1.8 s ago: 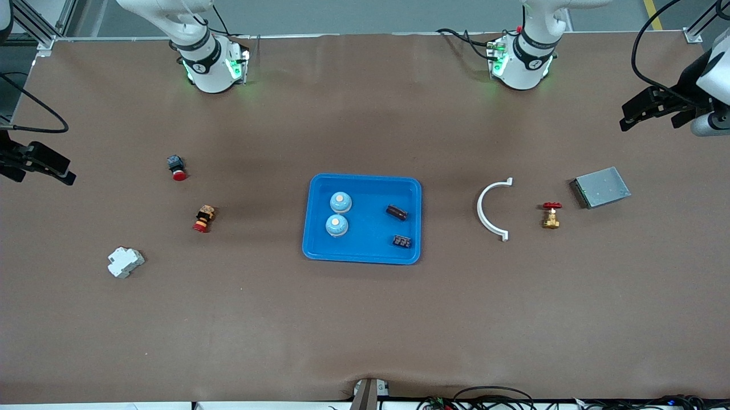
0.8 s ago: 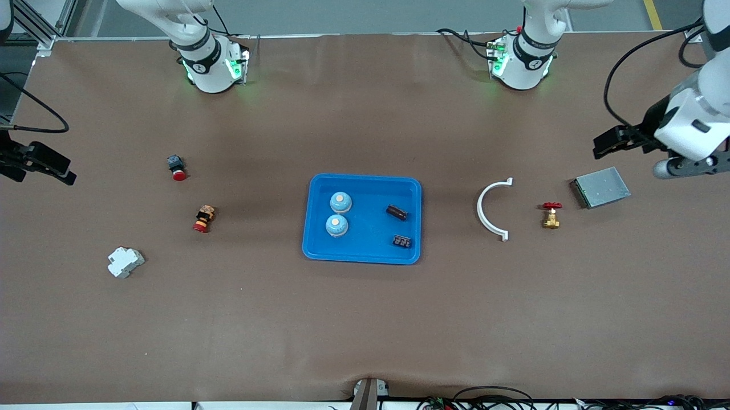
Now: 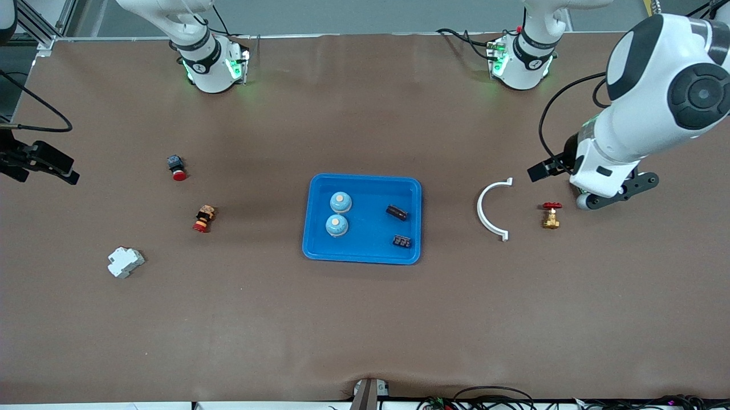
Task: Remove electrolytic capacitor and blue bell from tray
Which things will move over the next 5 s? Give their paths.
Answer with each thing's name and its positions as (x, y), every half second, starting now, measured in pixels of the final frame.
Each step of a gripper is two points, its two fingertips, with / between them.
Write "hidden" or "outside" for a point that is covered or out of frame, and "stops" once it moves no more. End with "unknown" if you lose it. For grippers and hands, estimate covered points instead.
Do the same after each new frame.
robot's left gripper: (535, 176)/(573, 161) (520, 182)/(555, 164) (510, 182)/(544, 162) (495, 192)/(525, 170) (476, 208)/(501, 186) (457, 213)/(477, 190) (433, 218)/(448, 195) (413, 217)/(422, 199) (399, 213)/(406, 197) (393, 217)/(399, 204) (394, 218)/(397, 210)
robot's right gripper: (29, 178)/(76, 181) (34, 178)/(81, 180) (110, 173)/(155, 174) (206, 182)/(247, 189) (273, 203)/(310, 208) (300, 216)/(334, 219) (310, 228)/(341, 229) (312, 235)/(342, 234) (317, 235)/(347, 233) (322, 229)/(352, 227) (318, 228)/(347, 226)

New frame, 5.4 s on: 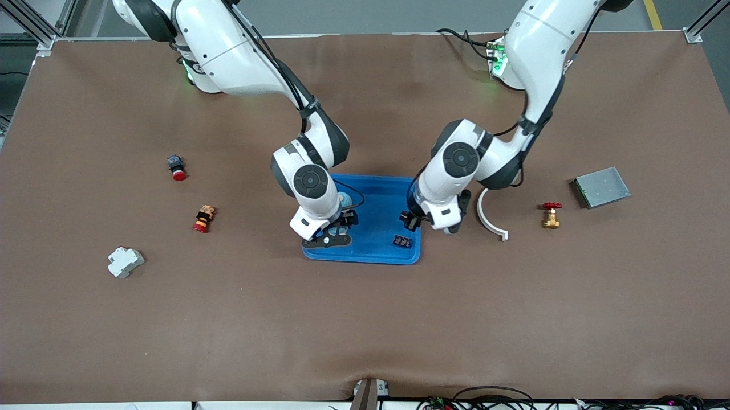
blue bell: hidden hidden hidden hidden (282, 229) (195, 231) (135, 239) (138, 245) (148, 240) (158, 235) (166, 231)
dark brown electrolytic capacitor: (409, 219) (458, 226) (506, 229) (544, 233) (577, 237) (581, 246) stops
robot's left gripper: (407, 223)/(411, 215) (456, 230)/(461, 221) (502, 234)/(508, 225) (550, 236)/(557, 228) (574, 241)/(581, 235) (580, 250)/(587, 244) (577, 259)/(597, 242) (549, 266)/(569, 243) (505, 269)/(523, 243) (458, 269)/(475, 243) (415, 270)/(429, 246)
robot's right gripper: (319, 228)/(348, 225) (321, 229)/(350, 226) (325, 229)/(346, 227) (323, 230)/(343, 228) (269, 229)/(293, 226) (186, 235)/(209, 226) (114, 246)/(136, 234) (127, 253)/(148, 241) (142, 244)/(161, 232) (151, 235)/(170, 224) (157, 236)/(175, 225)

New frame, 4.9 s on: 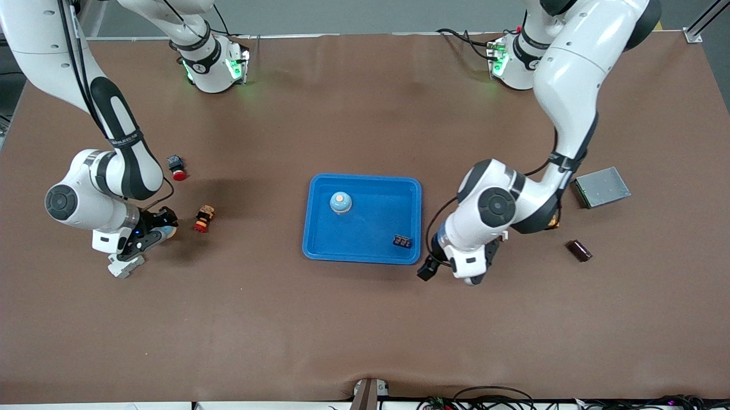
black electrolytic capacitor: (401, 241) (401, 241) (401, 241) (401, 241) (407, 242) (463, 235) (506, 229) (533, 224) (525, 223) stops
robot's left gripper: (423, 272)/(438, 246) (396, 255)/(404, 239) (395, 249)/(402, 233) (396, 245)/(401, 233) (401, 246)/(405, 236) (450, 236)/(456, 226) (517, 224)/(522, 213) (529, 224)/(534, 214) (520, 224)/(524, 214) (519, 234)/(530, 208) (541, 239)/(559, 211)
robot's right gripper: (156, 235)/(174, 224) (161, 238)/(178, 227) (156, 240)/(180, 225) (143, 232)/(171, 219) (169, 214)/(202, 209) (231, 200)/(264, 202) (285, 196)/(317, 199) (310, 201)/(341, 204) (318, 201)/(348, 203) (324, 203)/(353, 205) (328, 202)/(356, 204)

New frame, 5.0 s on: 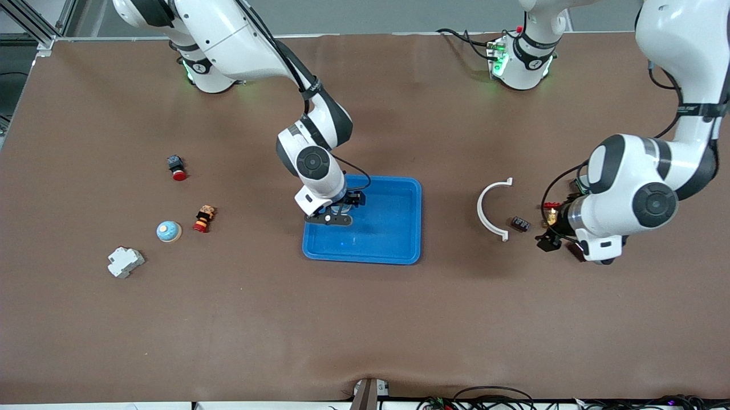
blue bell: (340, 203) (340, 203) (340, 203) (311, 203) (280, 205) (235, 217) (214, 230) (217, 236) (225, 239) stops
robot's left gripper: (540, 239)/(557, 211) (574, 236)/(600, 210) (593, 224)/(626, 201) (616, 208)/(659, 196) (645, 195)/(691, 189) (651, 180)/(702, 174) (641, 166)/(693, 160) (620, 133)/(668, 127) (619, 132)/(668, 128) (622, 141)/(670, 136) (623, 141)/(670, 137)
robot's right gripper: (328, 202)/(356, 204) (331, 200)/(358, 201) (336, 200)/(355, 201) (324, 199)/(344, 200) (269, 198)/(292, 196) (225, 213)/(246, 210) (202, 228)/(224, 225) (209, 234)/(229, 230) (215, 236)/(235, 232) stops

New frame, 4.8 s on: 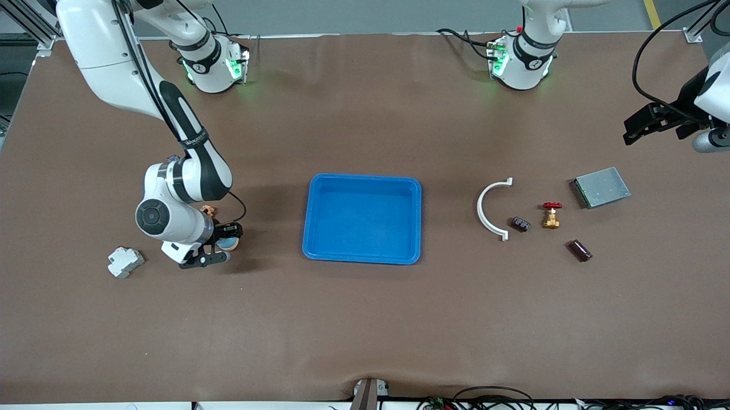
robot's right gripper: (218, 238)/(237, 235) (211, 241)/(240, 235) (206, 233)/(236, 228) (201, 213)/(234, 208) (166, 186)/(203, 182) (97, 164)/(141, 163) (57, 155)/(103, 154) (57, 157)/(105, 154) (32, 169)/(81, 168) (39, 172)/(88, 169) (34, 174)/(84, 172)

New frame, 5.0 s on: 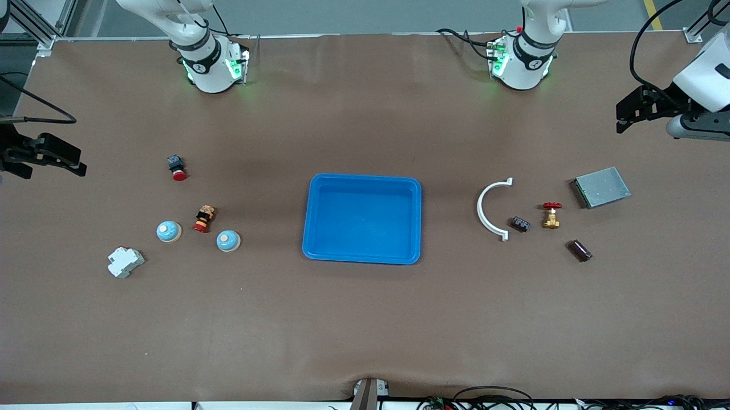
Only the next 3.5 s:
robot's left gripper: (619, 130)/(672, 135) (619, 129)/(671, 134) (618, 129)/(670, 134) (616, 128)/(667, 134) (609, 127)/(658, 136) (613, 130)/(662, 133) (615, 132)/(665, 135) (600, 129)/(649, 129)
robot's right gripper: (34, 174)/(84, 172) (34, 172)/(83, 170) (30, 171)/(79, 169) (27, 161)/(77, 159) stops

